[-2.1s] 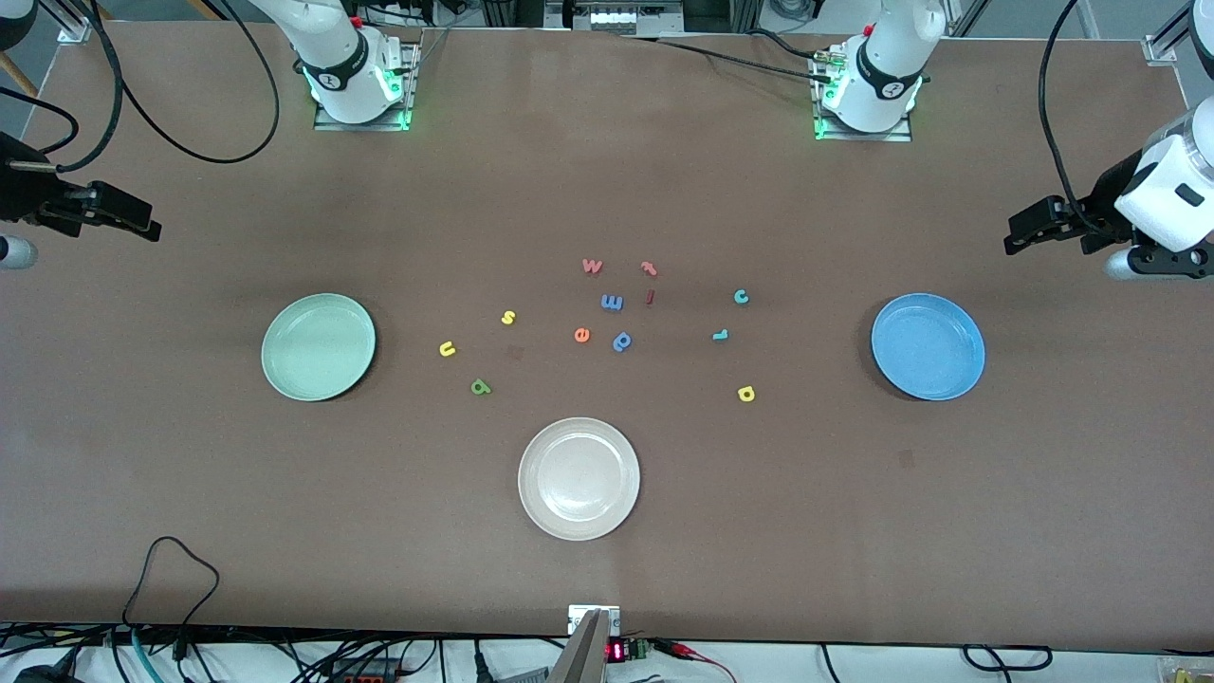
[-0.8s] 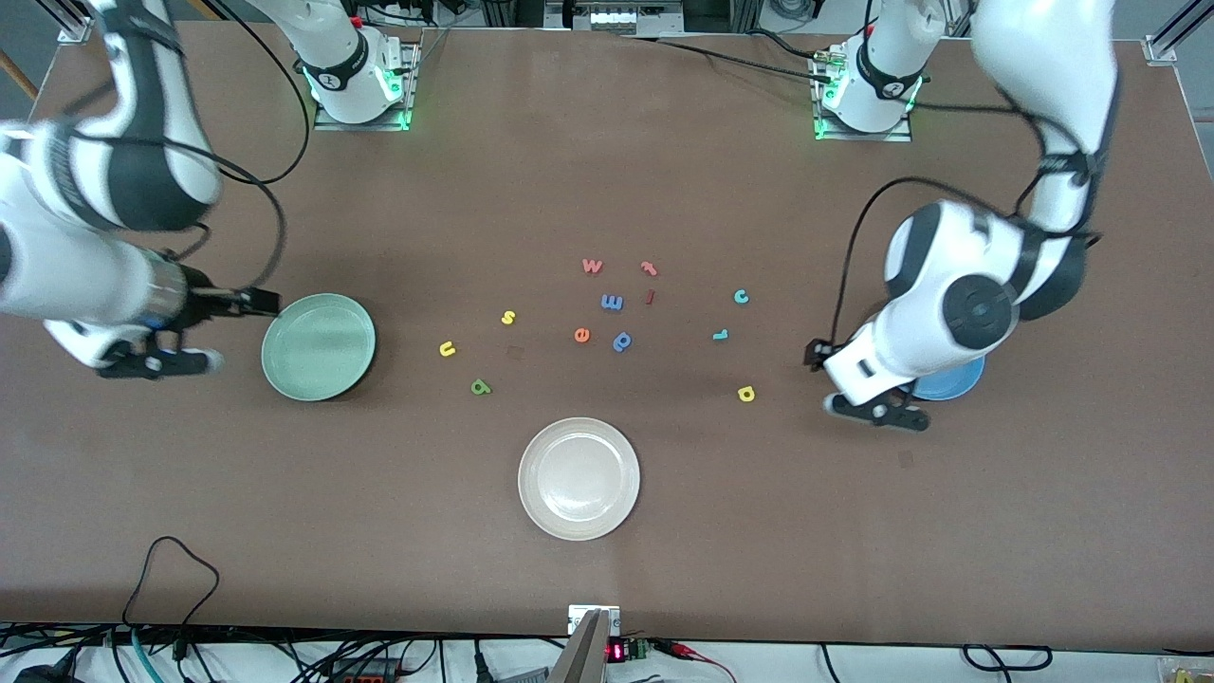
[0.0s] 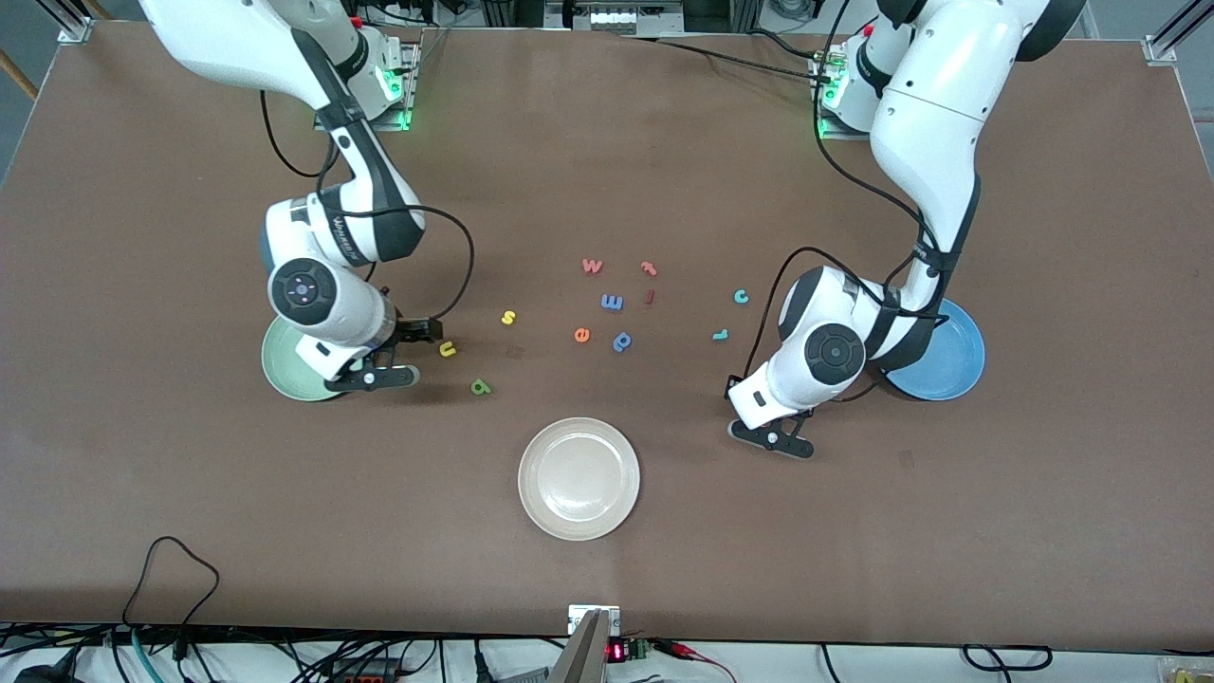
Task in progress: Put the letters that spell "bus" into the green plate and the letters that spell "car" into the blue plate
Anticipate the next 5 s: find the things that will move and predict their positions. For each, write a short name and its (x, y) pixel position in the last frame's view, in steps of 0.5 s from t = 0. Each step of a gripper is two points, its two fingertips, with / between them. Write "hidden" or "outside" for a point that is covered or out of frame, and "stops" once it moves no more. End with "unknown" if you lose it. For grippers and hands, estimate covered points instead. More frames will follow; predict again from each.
robot's left gripper: (737, 402)/(771, 412) (735, 398)/(767, 408) (736, 398)/(764, 406) (735, 397)/(760, 404) (728, 393)/(753, 400) (731, 394)/(755, 400) (734, 394)/(753, 398) (742, 392)/(758, 396) (862, 372)/(880, 373) (888, 353)/(905, 353) (899, 347)/(923, 347)
robot's right gripper: (377, 341)/(429, 338) (422, 352)/(451, 348) (427, 357)/(454, 351) (439, 355)/(466, 347) (437, 354)/(464, 346) (437, 354)/(461, 346) (437, 355)/(450, 350) (345, 357)/(360, 354) (300, 344)/(314, 343) (303, 353)/(352, 348) (396, 360)/(429, 353)

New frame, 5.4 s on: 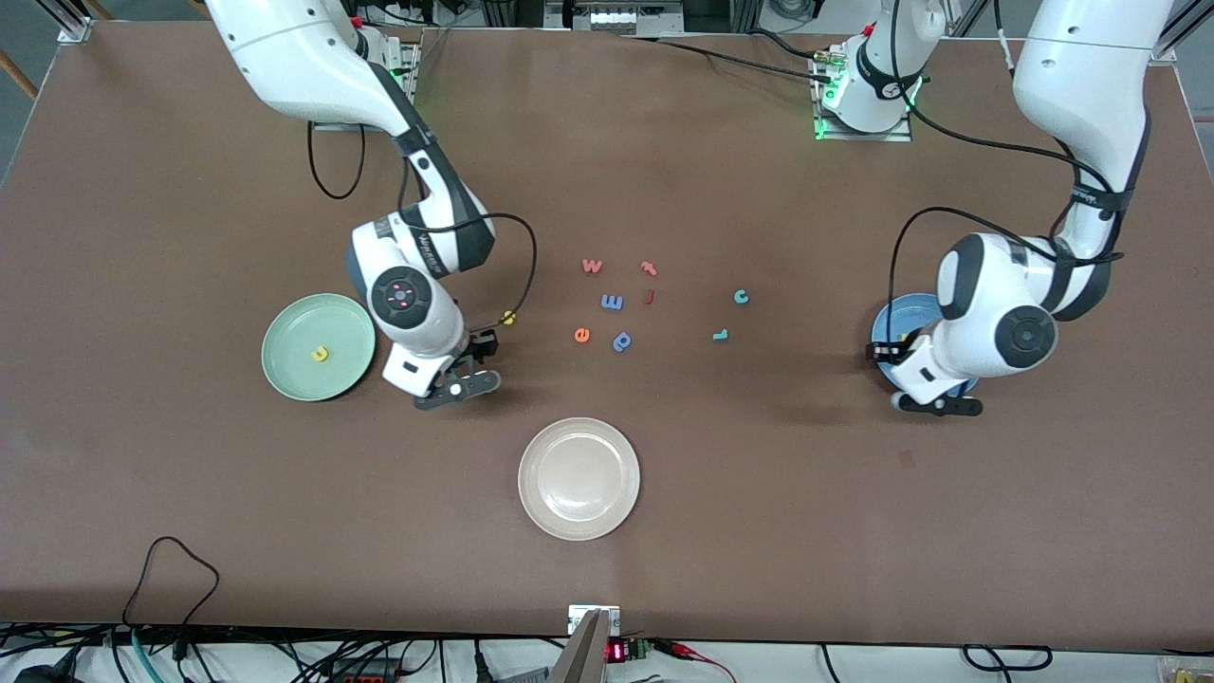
robot's left gripper: (873, 356)/(908, 358) (770, 335)/(795, 342) (723, 330)/(745, 338) (719, 329)/(741, 337) (716, 329)/(737, 338) (713, 331)/(734, 340) (721, 335)/(729, 338) (759, 340)/(768, 343) (899, 341)/(908, 342) (925, 337)/(934, 337) (918, 342)/(944, 343)
robot's right gripper: (451, 368)/(480, 360) (464, 378)/(492, 369) (472, 379)/(499, 370) (474, 380)/(499, 371) (461, 390)/(487, 381) (463, 393)/(489, 384) (466, 398)/(492, 389) (474, 396)/(490, 391) (473, 398)/(487, 394) (367, 387)/(382, 384) (309, 350)/(327, 348)

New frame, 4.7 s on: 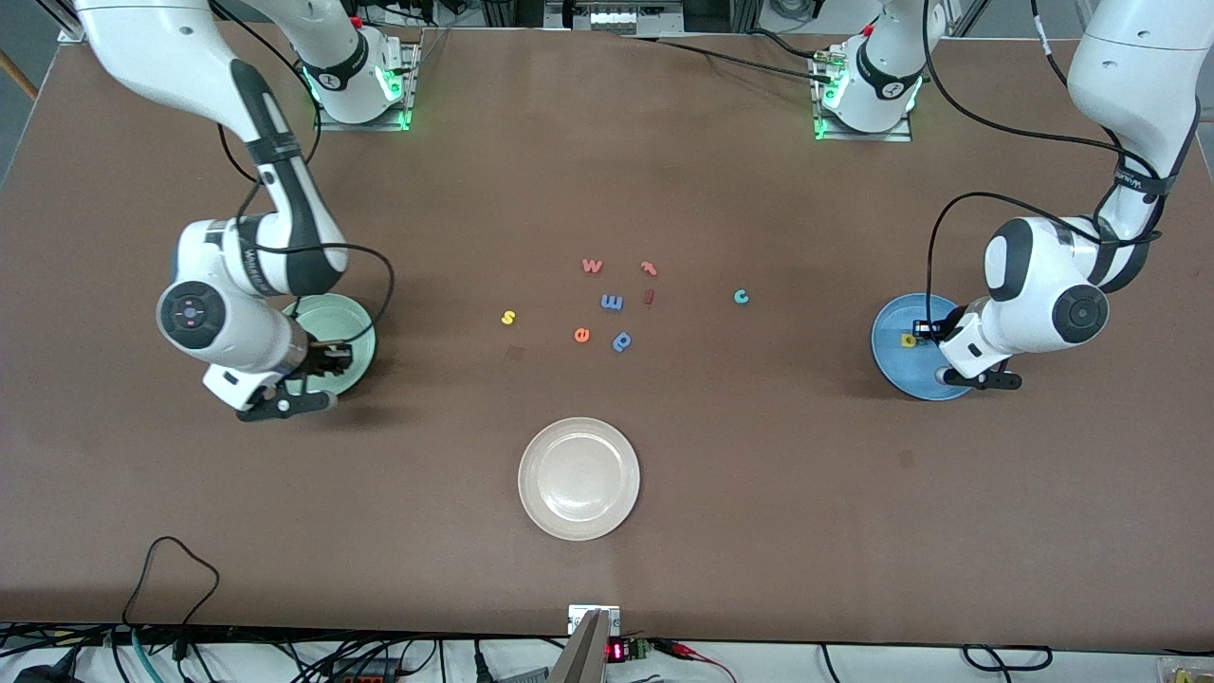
robot's left gripper: (920, 335)/(929, 335) (912, 337)/(951, 341) (805, 319)/(840, 327) (737, 315)/(763, 321) (731, 305)/(758, 311) (734, 293)/(760, 299) (729, 291)/(754, 297) (730, 289)/(752, 294) (735, 293)/(757, 297) stops
robot's right gripper: (326, 371)/(342, 369) (303, 349)/(334, 346) (379, 334)/(422, 333) (476, 313)/(505, 317) (492, 313)/(517, 318) (500, 313)/(523, 318) (498, 315)/(521, 320) (505, 318)/(517, 321) (473, 334)/(484, 336) (332, 334)/(344, 336) (316, 333)/(336, 335)

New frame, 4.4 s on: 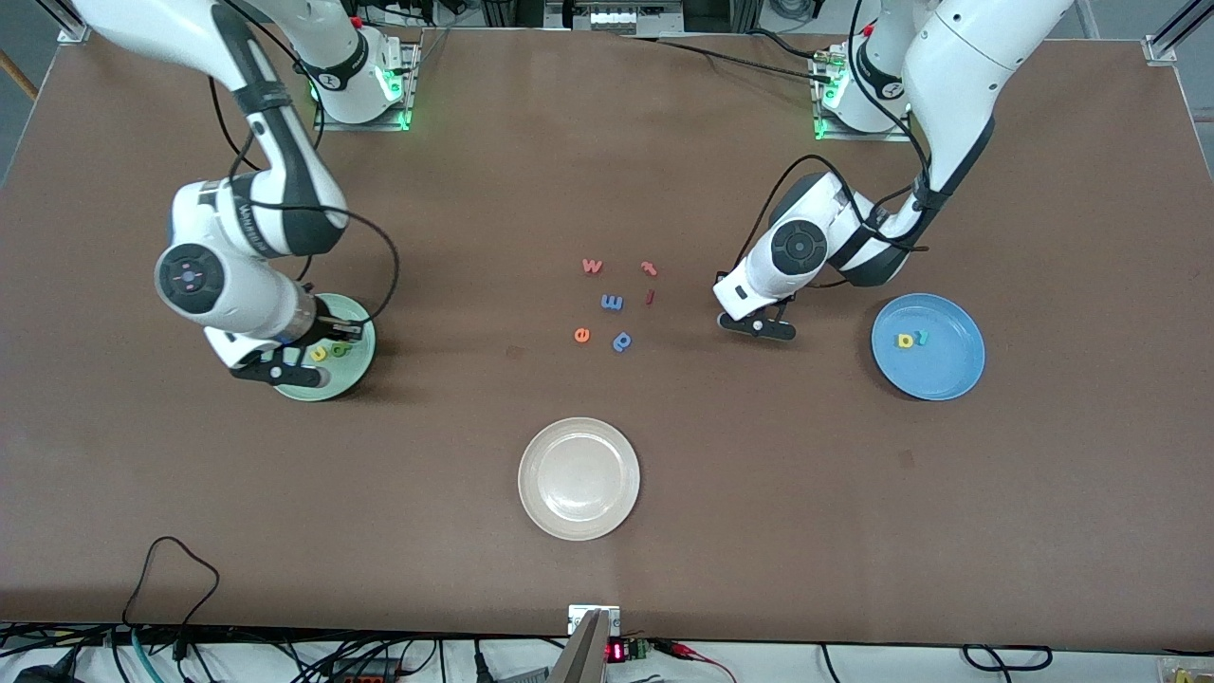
robot's left gripper: (735, 294)/(756, 298) (739, 296)/(754, 298) (742, 301)/(755, 303) (831, 330)/(846, 330) (912, 334)/(927, 333) (943, 345)/(959, 344) (938, 363)/(983, 359) (991, 385)/(1056, 381) (1042, 399)/(1114, 397) (1062, 351)/(1139, 346) (1045, 302)/(1117, 298)
robot's right gripper: (339, 334)/(351, 336) (318, 333)/(335, 335) (259, 328)/(312, 335) (126, 274)/(193, 280) (63, 235)/(134, 241) (73, 233)/(144, 239) stops

